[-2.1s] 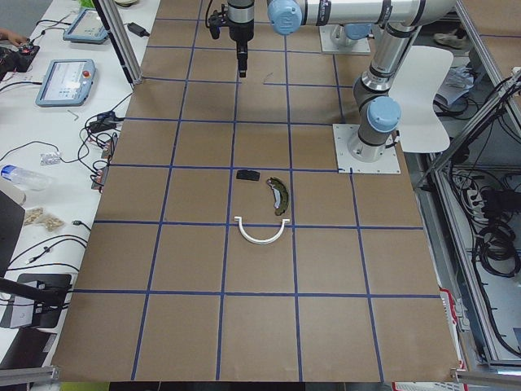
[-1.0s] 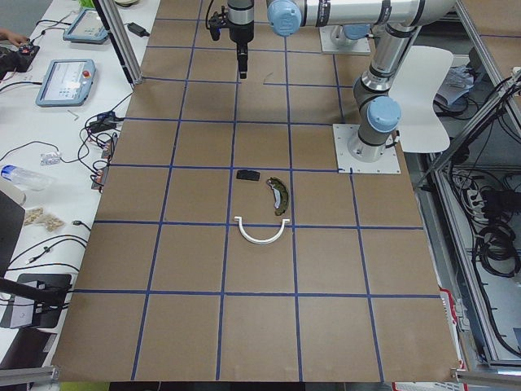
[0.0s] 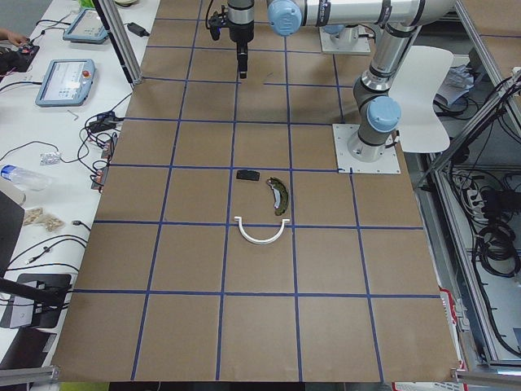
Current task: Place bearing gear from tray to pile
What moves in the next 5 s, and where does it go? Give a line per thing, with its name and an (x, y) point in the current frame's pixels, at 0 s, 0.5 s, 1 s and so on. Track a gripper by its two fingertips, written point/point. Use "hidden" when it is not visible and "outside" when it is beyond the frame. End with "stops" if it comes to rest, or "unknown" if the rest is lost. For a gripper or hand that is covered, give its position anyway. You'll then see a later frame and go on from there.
robot's right gripper: outside outside outside outside outside outside outside outside (237, 3)/(233, 1) (234, 38)/(231, 36) (234, 72)/(232, 70)

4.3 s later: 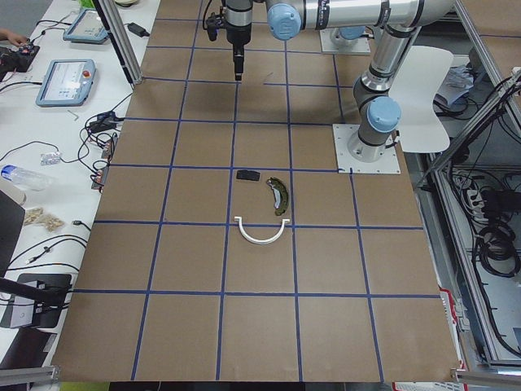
robot's left gripper: (238, 81)/(238, 65) (237, 83)/(237, 67) (239, 80)/(239, 64) (241, 83)/(240, 67) (234, 80)/(235, 64) (230, 82)/(233, 67) (227, 86)/(230, 72) (229, 88)/(233, 75) (228, 89)/(232, 77) (231, 90)/(234, 81) (232, 90)/(235, 82)
robot's right gripper: (233, 24)/(230, 22) (234, 59)/(231, 57) (236, 81)/(233, 79) (234, 76)/(228, 68) (231, 33)/(227, 24) outside outside outside outside outside outside

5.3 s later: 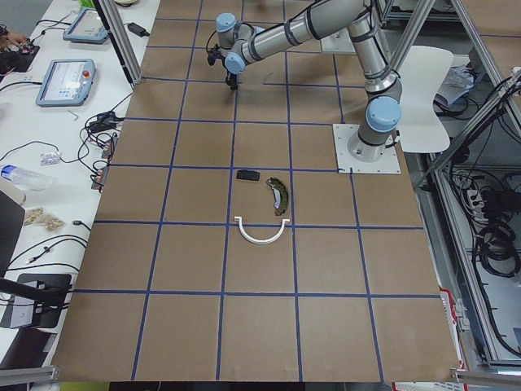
small black bearing gear: (235, 85) (223, 94) (211, 104) (204, 117) (214, 142) (224, 166) (233, 187) (240, 191) (246, 191) (252, 192) (253, 191)
small black bearing gear: hidden hidden hidden (228, 18) (230, 41) (232, 65) (233, 84) stops
robot's left gripper: (233, 90)/(235, 85) (233, 88)/(234, 85) (216, 91)/(217, 88) (202, 123)/(203, 119) (213, 160)/(213, 155) (229, 178)/(229, 173) (241, 186)/(240, 181) (244, 190)/(244, 185) (249, 192)/(249, 187) (256, 194)/(254, 183) (233, 188)/(232, 169)
robot's right gripper: outside outside outside (227, 19)/(225, 17) (226, 59)/(226, 56) (233, 82)/(233, 79) (230, 83)/(231, 76) (224, 55)/(227, 44) (235, 14)/(239, 3) outside outside

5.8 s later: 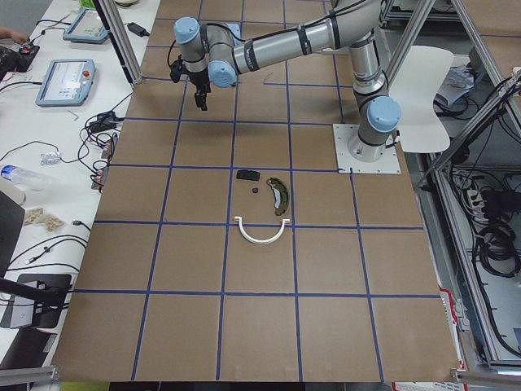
small black bearing gear: (233, 84) (233, 84) (233, 84) (233, 84) (233, 84) (233, 85) (222, 105) (212, 125) (206, 148) (219, 177) (229, 197)
robot's left gripper: (205, 112)/(209, 95) (213, 91)/(216, 75) (223, 87)/(227, 73) (228, 92)/(232, 78) (230, 91)/(233, 81) (231, 89)/(232, 85) (223, 89)/(224, 85) (207, 110)/(208, 106) (208, 154)/(209, 149) (227, 190)/(228, 184) (239, 196)/(239, 190)

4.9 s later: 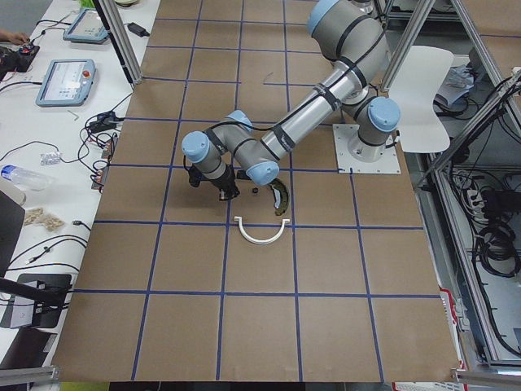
small black bearing gear: (227, 197) (233, 197) (239, 196) (241, 196) (243, 197) (245, 198) (247, 199) (250, 199) (252, 198) stops
robot's left gripper: (236, 196)/(236, 191) (243, 196)/(243, 191) (246, 195)/(247, 190) (250, 194)/(250, 189) (249, 196)/(250, 190) (252, 199)/(253, 191) (250, 200)/(251, 188) (228, 184)/(230, 163) (209, 128)/(209, 109) (216, 85)/(216, 68) (231, 76)/(233, 60)

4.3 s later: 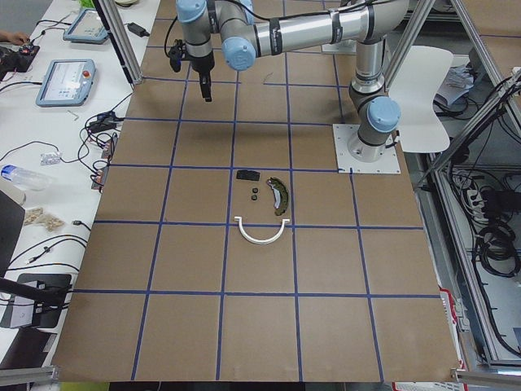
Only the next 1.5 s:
robot's left gripper: (210, 99)/(209, 81) (226, 78)/(228, 62) (235, 74)/(236, 58) (240, 76)/(241, 60)

